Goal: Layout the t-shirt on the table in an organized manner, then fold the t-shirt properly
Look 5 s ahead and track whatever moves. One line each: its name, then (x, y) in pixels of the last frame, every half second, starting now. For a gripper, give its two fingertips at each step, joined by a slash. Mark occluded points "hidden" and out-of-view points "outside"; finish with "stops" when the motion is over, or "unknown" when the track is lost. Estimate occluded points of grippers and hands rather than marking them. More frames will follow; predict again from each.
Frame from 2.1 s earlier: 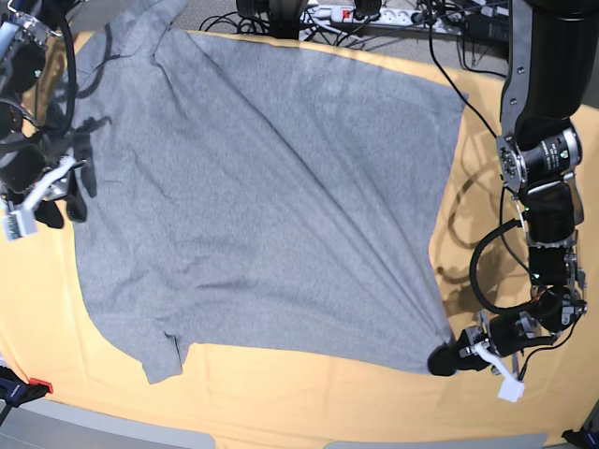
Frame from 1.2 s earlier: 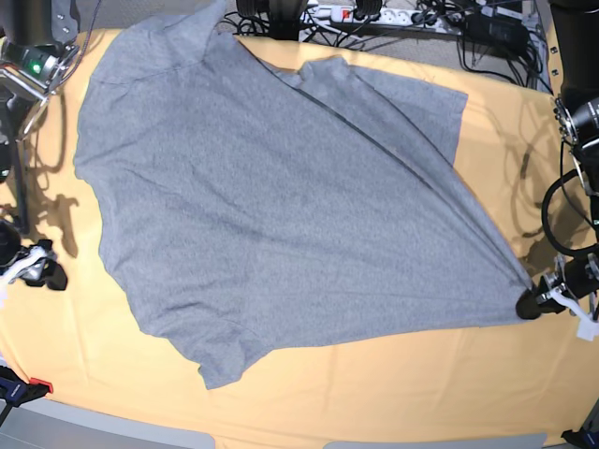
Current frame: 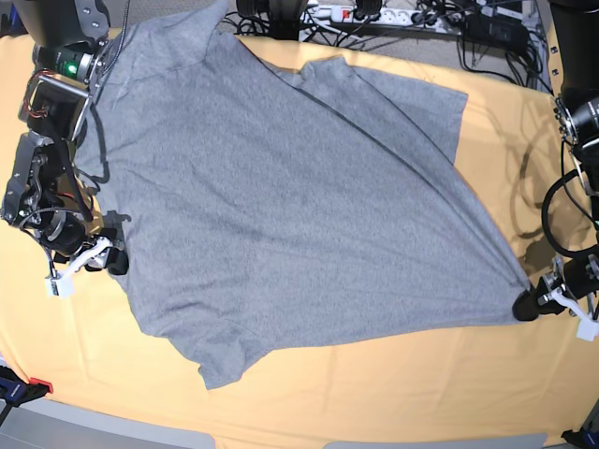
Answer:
grey t-shirt: (279, 198) (278, 198) (261, 198) (251, 200) (248, 205) stops
robot's left gripper: (519, 314)/(519, 314) (518, 315)/(518, 315) (474, 331)/(474, 331) (452, 374)/(451, 374) (443, 368)/(413, 365) (468, 335)/(452, 338) (512, 286)/(504, 294) (507, 257)/(495, 253) (521, 216)/(505, 204) (522, 195)/(506, 183) (496, 170)/(481, 161)
robot's right gripper: (134, 271)/(112, 271) (122, 284)/(119, 284) (72, 292)/(68, 291) (53, 295)/(50, 294) (63, 299)/(35, 295) (54, 296)/(27, 298) (55, 186)/(28, 192) (88, 115)/(61, 119) (92, 99)/(64, 97) (107, 112)/(89, 107) (95, 103)/(93, 103)

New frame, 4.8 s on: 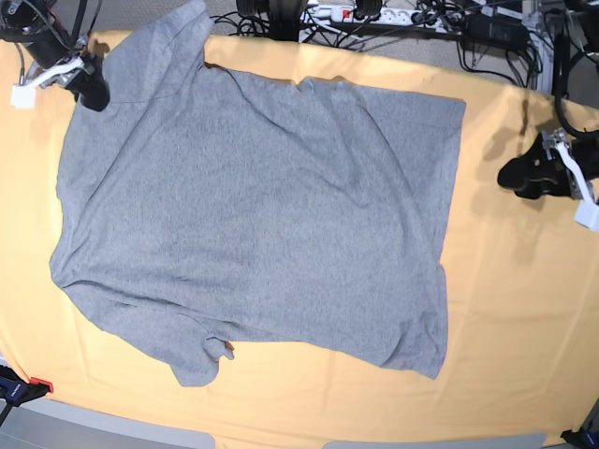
grey t-shirt: (248, 206) (246, 205) (245, 204) (245, 204) (245, 203) (249, 199) (258, 192) (260, 186) (261, 181) (260, 179) (255, 186)
robot's left gripper: (517, 191)/(501, 180) (477, 141)/(463, 133) (456, 129)/(443, 121) (438, 119)/(437, 119) (466, 134)/(466, 134) (468, 120)/(467, 119) (500, 113)/(499, 112) (500, 88)/(499, 87) (500, 71)/(500, 70) (495, 74)/(494, 73) (496, 111)/(495, 110)
robot's right gripper: (106, 103)/(100, 101) (89, 103)/(87, 103) (84, 105)/(82, 105) (86, 104)/(84, 104) (75, 100)/(73, 100) (69, 100)/(67, 100) (69, 87)/(66, 87) (70, 71)/(67, 72) (71, 60)/(68, 61) (72, 65)/(69, 66) (69, 91)/(66, 92)

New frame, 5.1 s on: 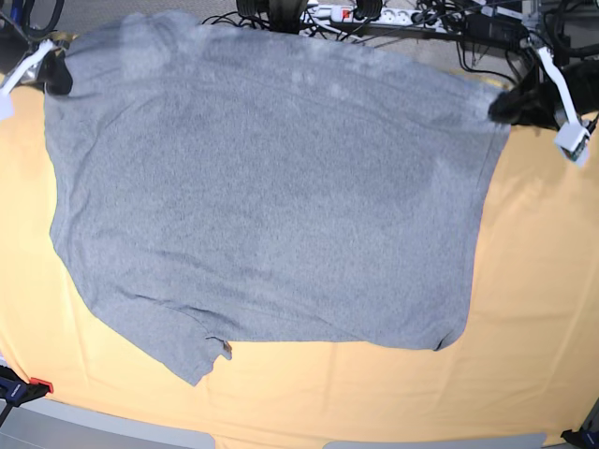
grey t-shirt: (255, 187) (251, 201) (249, 214) (250, 224) (248, 229) (248, 231) (248, 234) (248, 235) (248, 235) (248, 235) (251, 238)
robot's left gripper: (497, 117)/(496, 116) (505, 127)/(504, 126) (522, 164)/(521, 163) (500, 173)/(499, 172) (489, 202)/(488, 201) (494, 208)/(493, 207) (516, 223)/(484, 197) (521, 223)/(488, 199) stops
robot's right gripper: (68, 97)/(65, 98) (53, 118)/(50, 119) (52, 138)/(49, 138) (66, 155)/(63, 156) (69, 178)/(66, 178) (63, 185)/(60, 186) (60, 205)/(35, 207) (67, 141)/(46, 143) (104, 104)/(85, 103) (137, 108)/(119, 108) (115, 124)/(114, 125)

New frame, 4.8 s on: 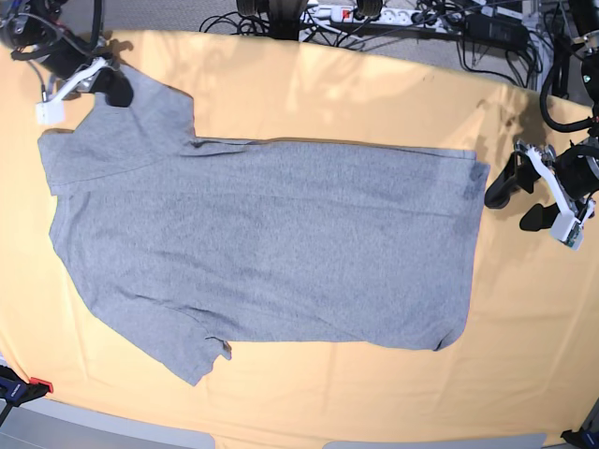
grey t-shirt: (248, 236) (258, 243) stops
robot's left gripper: (522, 223)/(489, 200) (521, 223)/(489, 200) (521, 223)/(489, 200) (521, 223)/(489, 200) (521, 223)/(489, 200) (521, 223)/(489, 200) (513, 216)/(483, 190) (492, 195)/(469, 162) (482, 186)/(456, 153) (466, 177)/(438, 146) (469, 183)/(451, 168)
robot's right gripper: (128, 106)/(127, 106) (126, 186)/(125, 187) (151, 238)/(149, 239) (150, 260)/(148, 261) (132, 274)/(131, 274) (127, 277)/(108, 274) (111, 312)/(87, 315) (47, 265)/(38, 268) (14, 206)/(6, 207) (16, 198)/(8, 199) (16, 198)/(8, 199)

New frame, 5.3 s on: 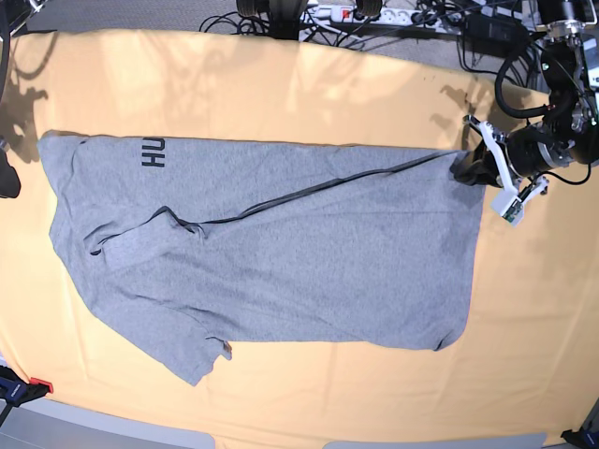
robot's left gripper: (460, 176)/(460, 175) (485, 191)/(454, 170) (471, 182)/(469, 181) (483, 190)/(456, 173) (481, 192)/(454, 175) (480, 192)/(454, 175) (483, 193)/(456, 176) (470, 188)/(469, 188) (479, 222)/(478, 221) (489, 238)/(488, 237) (522, 249)/(498, 245)

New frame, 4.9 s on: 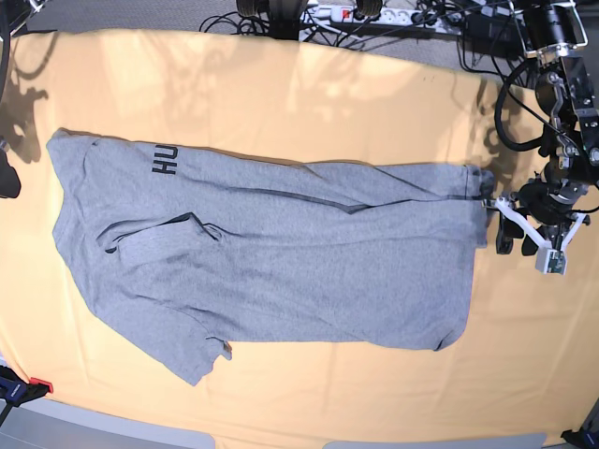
robot's left gripper: (527, 251)/(503, 248) (499, 235)/(477, 226) (501, 222)/(479, 213) (501, 218)/(479, 209) (515, 222)/(494, 211) (505, 188)/(488, 170) (509, 173)/(474, 165) (511, 171)/(475, 172) (511, 186)/(478, 178) (505, 184)/(478, 185) (492, 175)/(471, 170)
robot's right gripper: (16, 199)/(8, 200) (68, 188)/(55, 193) (75, 189)/(51, 195) (67, 182)/(65, 182) (53, 175)/(51, 175) (37, 179)/(35, 179) (51, 181)/(28, 181) (46, 184)/(23, 184) (45, 187)/(22, 187) (45, 191)/(23, 191) (45, 192)/(23, 192)

